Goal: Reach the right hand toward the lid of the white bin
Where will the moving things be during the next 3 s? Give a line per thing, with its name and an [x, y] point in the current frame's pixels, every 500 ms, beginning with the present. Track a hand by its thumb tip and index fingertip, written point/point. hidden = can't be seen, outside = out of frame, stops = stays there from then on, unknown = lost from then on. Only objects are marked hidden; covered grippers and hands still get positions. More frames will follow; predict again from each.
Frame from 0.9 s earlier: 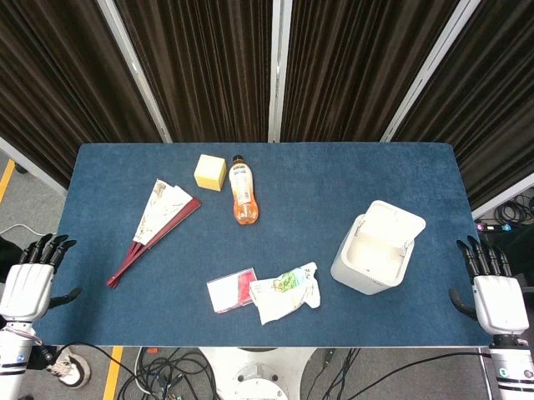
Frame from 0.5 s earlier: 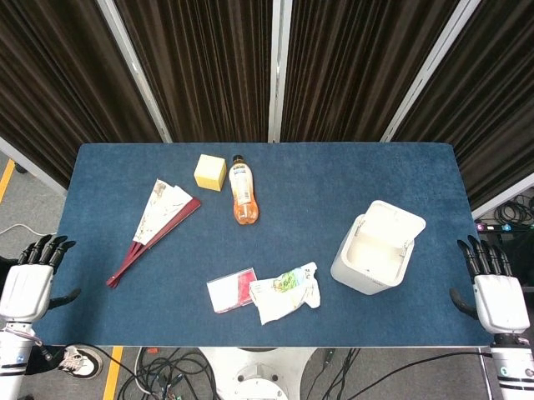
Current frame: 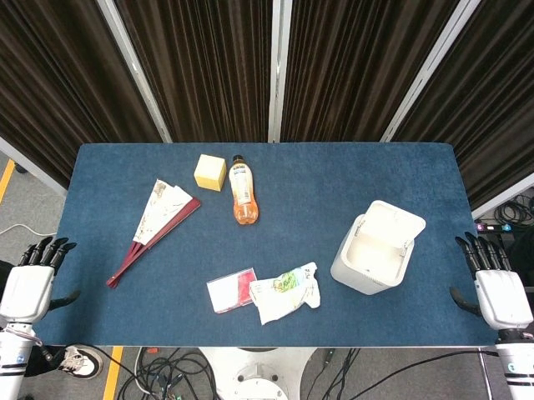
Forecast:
white bin with hinged lid: [377, 248] [377, 248] [377, 248] [375, 248] [371, 252] stops
right robot hand: [451, 288]/[456, 238] [451, 271]/[456, 217] [454, 244]/[436, 201] [437, 232]/[407, 196] [418, 251]/[383, 217] [409, 270]/[372, 238] [405, 273]/[368, 242]

